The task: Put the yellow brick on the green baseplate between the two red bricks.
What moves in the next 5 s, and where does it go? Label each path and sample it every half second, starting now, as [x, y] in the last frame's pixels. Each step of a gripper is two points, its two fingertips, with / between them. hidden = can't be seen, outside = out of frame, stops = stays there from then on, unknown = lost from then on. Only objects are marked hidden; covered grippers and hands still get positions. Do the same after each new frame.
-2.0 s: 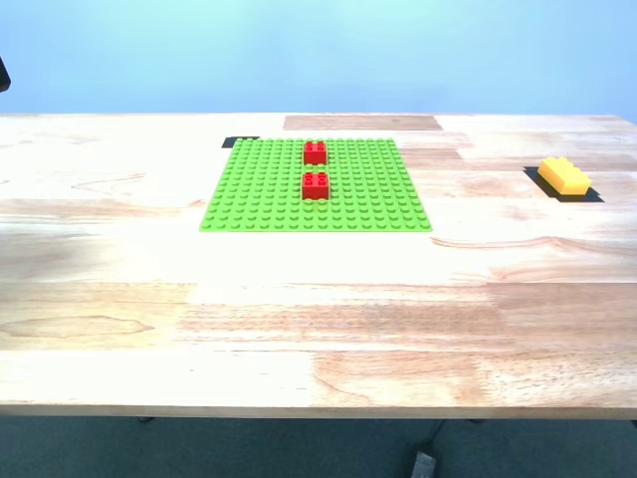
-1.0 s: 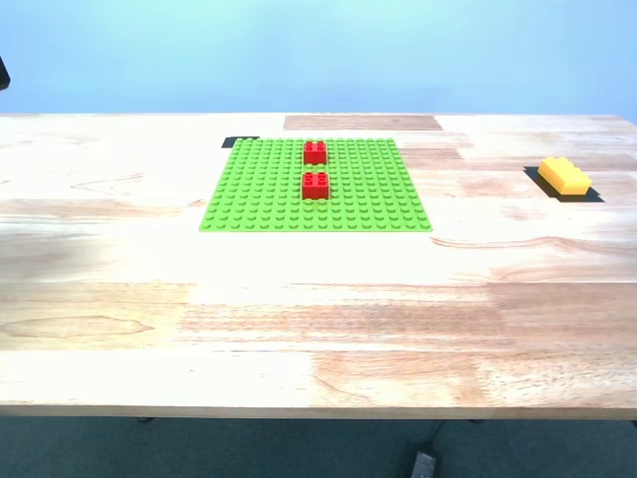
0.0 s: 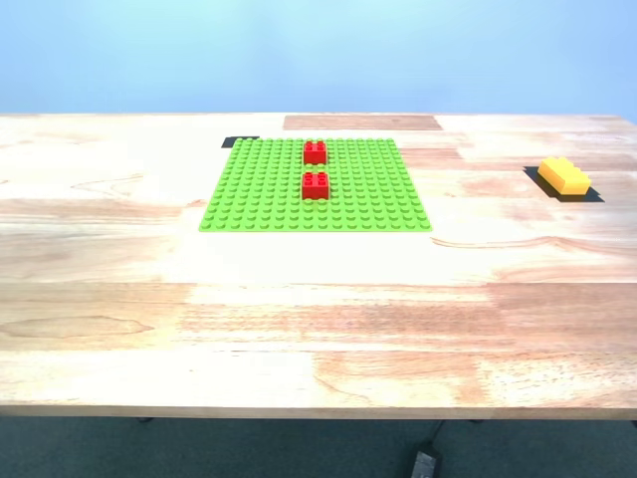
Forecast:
yellow brick: [564, 176] [564, 176] [564, 176] [564, 176] [564, 176] [568, 165] [563, 109] [435, 3] [353, 107] [341, 127] [328, 148]
right gripper: outside outside [600, 74]/[635, 76] [559, 145]/[607, 147] [552, 167]/[591, 167] [554, 166]/[582, 162] [550, 110]/[578, 105] outside [352, 117]/[355, 107] [340, 138]/[342, 126] [328, 158]/[330, 146]

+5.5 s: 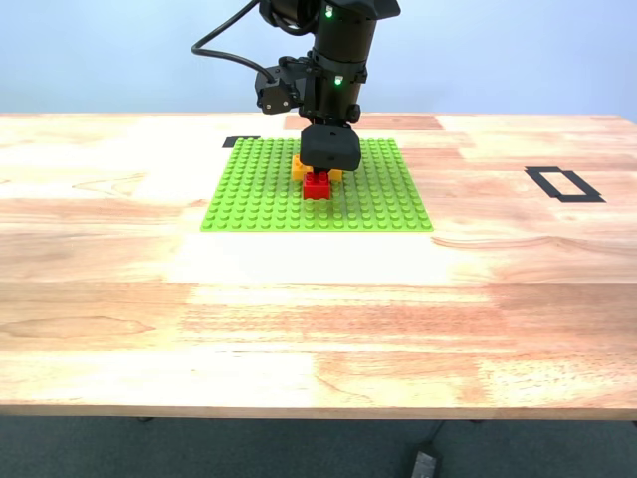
right gripper: [317, 176]/[317, 164] [324, 180]/[322, 162] [322, 157]/[321, 140] [316, 138]/[316, 126] [312, 142]/[313, 135] [312, 164]/[313, 159] [312, 166]/[313, 161] [323, 143]/[324, 138] [380, 2]/[382, 0] outside outside

